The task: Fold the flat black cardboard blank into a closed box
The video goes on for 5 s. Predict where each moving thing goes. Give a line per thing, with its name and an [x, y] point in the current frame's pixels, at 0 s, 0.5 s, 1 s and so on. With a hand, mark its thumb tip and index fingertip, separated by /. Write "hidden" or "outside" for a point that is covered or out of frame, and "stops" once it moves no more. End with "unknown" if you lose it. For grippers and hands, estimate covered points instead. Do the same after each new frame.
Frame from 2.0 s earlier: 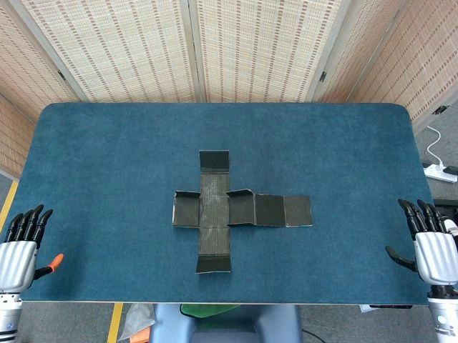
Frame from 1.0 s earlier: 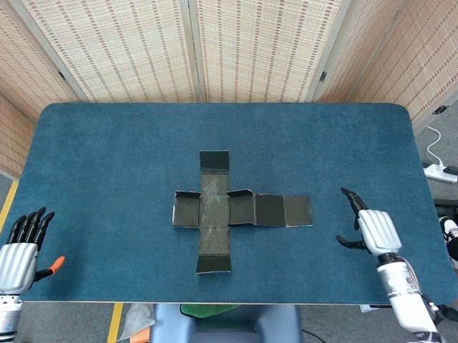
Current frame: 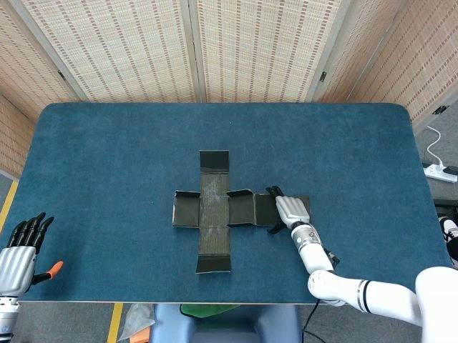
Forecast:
black cardboard box blank: [232, 211] [231, 211] [228, 212] [222, 219] [217, 221] [213, 223] [215, 222] [216, 222] [209, 222] [204, 222] [199, 220]
left robot hand: [62, 262]/[53, 218] [68, 258]/[61, 214] [81, 244]/[76, 202] [124, 222]/[132, 184] [143, 224]/[152, 185] [154, 232]/[165, 188] [172, 236]/[180, 191] [185, 241]/[196, 197] [190, 250]/[198, 206] [189, 253]/[192, 211] [184, 251]/[183, 212]
right robot hand: [268, 231]/[267, 189] [264, 231]/[262, 191] [259, 229]/[257, 194] [253, 233]/[246, 197] [250, 232]/[240, 195] [248, 232]/[235, 197] [245, 227]/[231, 194] [230, 222]/[217, 197] [219, 222]/[203, 201] [215, 222]/[196, 201] [219, 220]/[199, 193]

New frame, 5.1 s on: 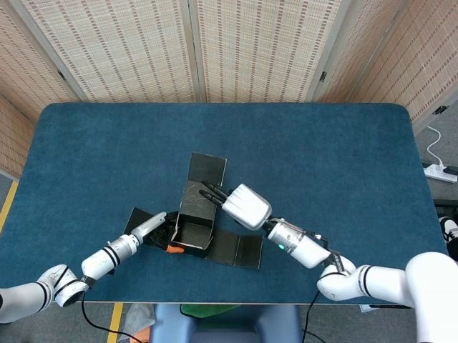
black cardboard box blank: [198, 219] [192, 207] [186, 197] [186, 202] [188, 205] [191, 207] [198, 214] stops
left robot hand: [183, 250]/[180, 213] [174, 238]/[166, 205] [173, 226]/[164, 200] [178, 235]/[170, 204] [181, 241]/[177, 204] [185, 245]/[181, 207] [191, 252]/[189, 214] stops
right robot hand: [220, 219]/[200, 191] [275, 221]/[271, 173] [269, 226]/[270, 176] [232, 215]/[222, 165] [216, 215]/[202, 173] [214, 226]/[191, 194] [214, 239]/[196, 221] [213, 246]/[201, 233] [213, 247]/[200, 236] [212, 248]/[200, 237] [213, 248]/[203, 238]

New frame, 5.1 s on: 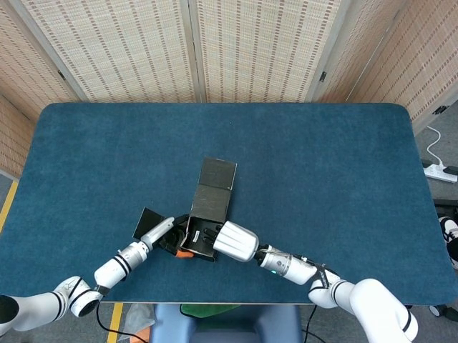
black cardboard box blank: [201, 215] [202, 216] [201, 217] [202, 216] [204, 216] [204, 215] [204, 214] [204, 214] [201, 210] [203, 194] [208, 186]
left robot hand: [192, 255]/[192, 216] [194, 255]/[193, 215] [195, 255]/[192, 216] [194, 254]/[192, 216] [192, 253]/[194, 213] [186, 252]/[189, 206] [177, 251]/[180, 202] [172, 250]/[173, 199] [168, 249]/[168, 198] [162, 242]/[161, 195] [166, 239]/[165, 203]
right robot hand: [213, 248]/[203, 239] [214, 248]/[204, 236] [215, 249]/[204, 239] [217, 249]/[206, 239] [220, 246]/[203, 231] [234, 245]/[213, 215] [246, 256]/[240, 209] [227, 263]/[235, 217] [212, 258]/[226, 215] [209, 240]/[227, 203] [216, 228]/[236, 195]

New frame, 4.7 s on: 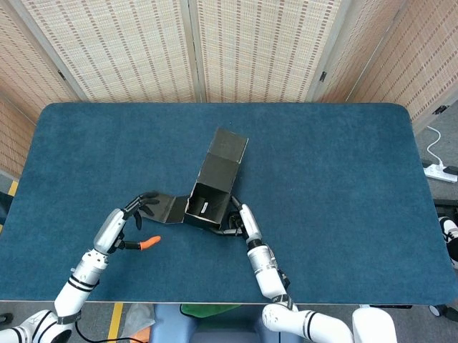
black cardboard box blank: [207, 186] [210, 185] [213, 191] [213, 202] [207, 206] [206, 207] [204, 210] [203, 208] [206, 202] [202, 195] [200, 197]
left robot hand: [160, 238]/[158, 194] [170, 240]/[170, 209] [176, 234]/[180, 215] [180, 228]/[190, 213] [185, 237]/[199, 219] [186, 244]/[204, 230] [187, 248]/[201, 238] [185, 247]/[198, 237] [183, 244]/[200, 227] [177, 238]/[195, 213] [173, 246]/[183, 201]
right robot hand: [210, 229]/[230, 197] [219, 227]/[239, 195] [223, 234]/[241, 200] [219, 249]/[233, 211] [216, 255]/[226, 214] [215, 257]/[224, 216] [217, 259]/[223, 218] [216, 258]/[222, 217] [215, 252]/[224, 211] [213, 243]/[220, 204] [215, 250]/[220, 204]

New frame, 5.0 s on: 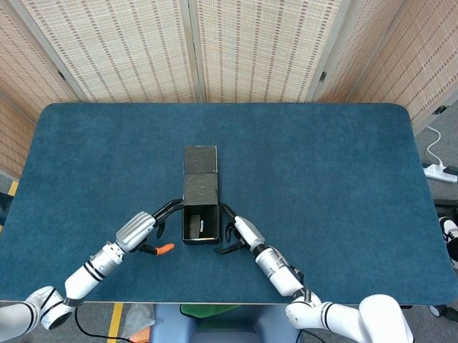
black cardboard box blank: [200, 197] [205, 199] [205, 199] [203, 199] [205, 198] [205, 199] [208, 214] [201, 223] [197, 227] [198, 224] [198, 217]
left robot hand: [173, 246]/[183, 201] [172, 243]/[175, 199] [182, 244]/[182, 202] [190, 244]/[186, 206] [192, 242]/[187, 204] [191, 246]/[186, 205] [192, 250]/[191, 208] [185, 244]/[184, 204] [180, 241]/[182, 198] [171, 240]/[175, 198] [147, 237]/[154, 195]
right robot hand: [215, 250]/[220, 204] [222, 254]/[224, 207] [236, 235]/[242, 186] [242, 224]/[250, 177] [242, 222]/[248, 184] [225, 203]/[228, 175] [213, 191]/[201, 164] [205, 218]/[194, 179] [202, 235]/[190, 190] [205, 236]/[189, 199] [208, 233]/[195, 211]

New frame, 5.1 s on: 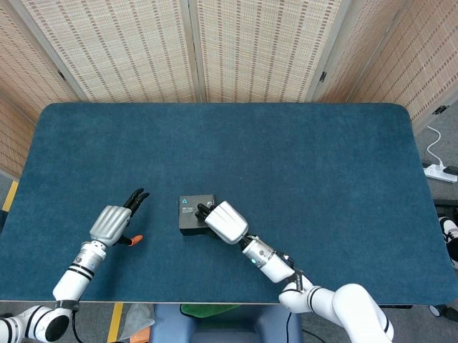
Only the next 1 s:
left robot hand: [142, 237]/[149, 194] [127, 232]/[132, 190] [93, 234]/[91, 191]
right robot hand: [208, 232]/[196, 214] [217, 227]/[195, 199] [275, 215]/[263, 182]

